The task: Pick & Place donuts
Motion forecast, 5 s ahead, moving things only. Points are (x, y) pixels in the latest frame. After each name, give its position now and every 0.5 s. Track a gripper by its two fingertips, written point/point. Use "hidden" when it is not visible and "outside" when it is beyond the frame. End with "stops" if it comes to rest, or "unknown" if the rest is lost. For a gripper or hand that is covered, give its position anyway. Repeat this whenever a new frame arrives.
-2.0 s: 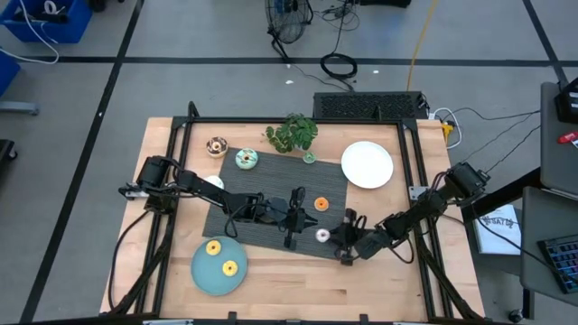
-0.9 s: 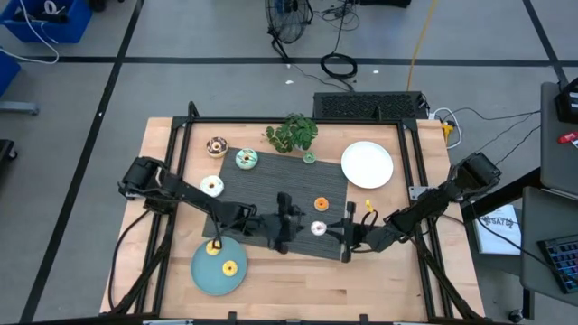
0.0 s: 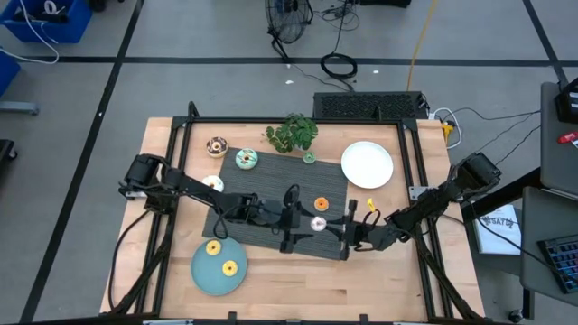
small pink donut: (318, 224) (318, 224) (318, 224) (318, 224) (319, 225) (312, 228) (278, 233) (244, 245) (231, 250) stops
robot's left gripper: (315, 215)/(314, 234) (317, 212)/(316, 231) (319, 214)/(318, 232) (319, 214)/(317, 232) (319, 220)/(318, 228) (318, 224)/(318, 227) (287, 225)/(286, 228) (232, 250)/(231, 253) (231, 248)/(230, 252) (230, 245)/(227, 259) (232, 245)/(228, 260)
robot's right gripper: (321, 224)/(321, 222) (321, 224)/(321, 222) (321, 224)/(321, 222) (321, 224)/(321, 222) (320, 227)/(321, 225) (321, 232)/(322, 225) (327, 247)/(328, 226) (339, 241)/(341, 220) stops

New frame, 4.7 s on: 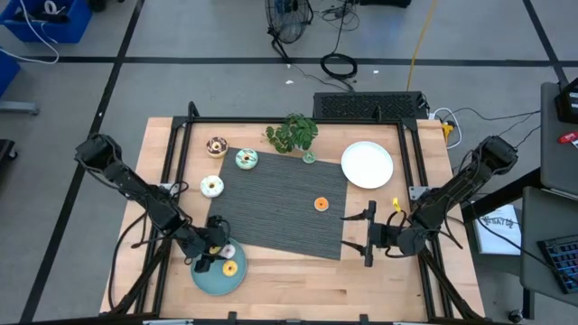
small orange donut: (322, 204) (322, 204) (322, 204) (322, 204) (320, 203) (320, 203) (314, 206) (306, 211) stops
robot's left gripper: (230, 245)/(227, 260) (240, 241)/(235, 256) (237, 186)/(239, 202) (238, 180)/(241, 195) (239, 179)/(242, 194) (239, 179)/(242, 194) (243, 188)/(244, 204) (270, 194)/(272, 209) (293, 204)/(293, 220) (304, 208)/(304, 224) (302, 204)/(304, 220)
robot's right gripper: (339, 240)/(341, 220) (339, 240)/(341, 220) (328, 212)/(334, 195) (323, 210)/(329, 195) (321, 210)/(326, 196) (318, 209)/(323, 197) (316, 208)/(318, 201) (307, 214)/(308, 207) stops

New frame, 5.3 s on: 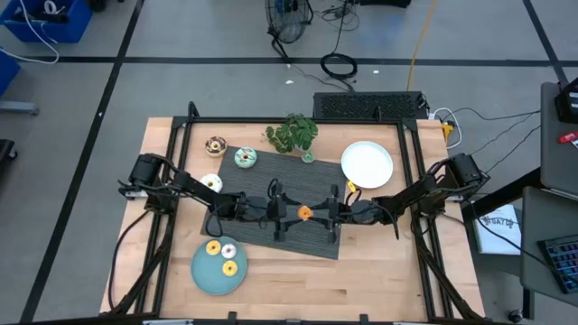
small orange donut: (305, 213) (304, 212) (303, 210) (302, 209) (302, 209) (302, 208) (302, 208) (302, 207) (303, 206) (299, 207) (293, 209)
robot's left gripper: (302, 204)/(304, 220) (298, 199)/(299, 215) (296, 201)/(297, 217) (295, 200)/(296, 217) (297, 197)/(298, 219) (298, 197)/(299, 217) (299, 197)/(300, 216) (300, 197)/(300, 214) (300, 203)/(300, 209) (294, 203)/(294, 204) (286, 206)/(286, 208)

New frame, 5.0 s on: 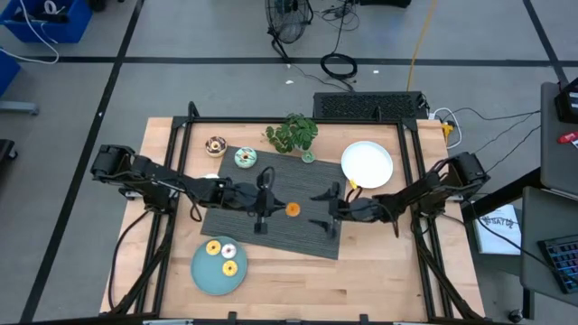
small orange donut: (293, 209) (293, 212) (291, 213) (289, 214) (294, 241) (296, 249) (296, 244) stops
robot's left gripper: (286, 206)/(286, 208) (285, 206)/(285, 208) (285, 206)/(285, 208) (284, 208)/(284, 210) (283, 216)/(283, 219) (284, 231)/(283, 232) (290, 229)/(288, 235) (296, 235)/(291, 247) (300, 234)/(296, 245) (298, 240)/(294, 250) (298, 237)/(296, 243)
robot's right gripper: (307, 219)/(309, 200) (294, 220)/(298, 202) (292, 217)/(296, 203) (289, 217)/(290, 211) (294, 244)/(294, 240) (298, 255)/(297, 253) (297, 250)/(297, 248) (295, 245)/(295, 244) stops

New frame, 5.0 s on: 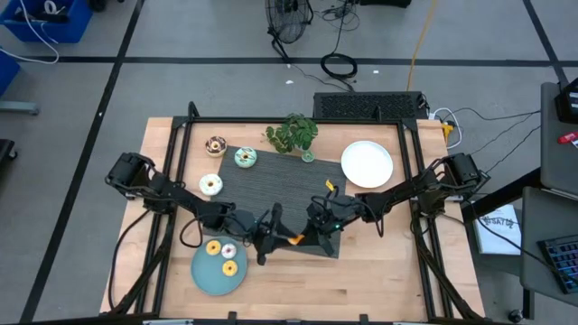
small orange donut: (295, 240) (293, 235) (291, 220) (288, 199) (281, 193) (280, 193) (280, 192) (280, 194) (279, 195) (279, 211) (282, 218)
robot's left gripper: (298, 237)/(296, 243) (294, 238)/(294, 240) (290, 226)/(290, 226) (292, 195)/(292, 196) (281, 193)/(281, 194) (281, 192)/(281, 193) (281, 191)/(281, 192) (281, 192)/(281, 192) (281, 195)/(281, 197) (276, 195)/(273, 200) (273, 212)/(271, 219)
robot's right gripper: (295, 243)/(294, 241) (296, 246)/(295, 244) (297, 243)/(296, 240) (301, 200)/(302, 197) (287, 204)/(291, 187) (280, 203)/(283, 185) (280, 201)/(283, 185) (279, 196)/(282, 183) (279, 196)/(280, 191) (280, 211)/(280, 208) (284, 220)/(284, 217)

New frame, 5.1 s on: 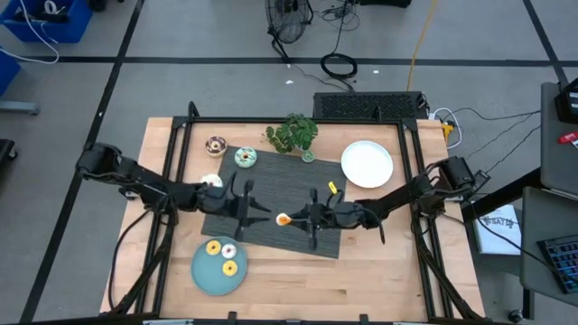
small orange donut: (283, 219) (284, 217) (284, 216) (281, 217) (269, 222) (248, 235) (215, 260) (208, 264) (206, 266) stops
robot's left gripper: (272, 213)/(271, 220) (278, 211)/(277, 222) (284, 210)/(282, 225) (284, 214)/(284, 218) (281, 211)/(281, 212) (237, 244)/(237, 245) (208, 268)/(207, 268) (207, 260)/(206, 266) (203, 262)/(200, 273) stops
robot's right gripper: (284, 220)/(284, 218) (285, 217)/(285, 215) (285, 217)/(285, 215) (285, 217)/(285, 215) (288, 233)/(287, 220) (293, 235)/(293, 213) (301, 232)/(301, 210) stops

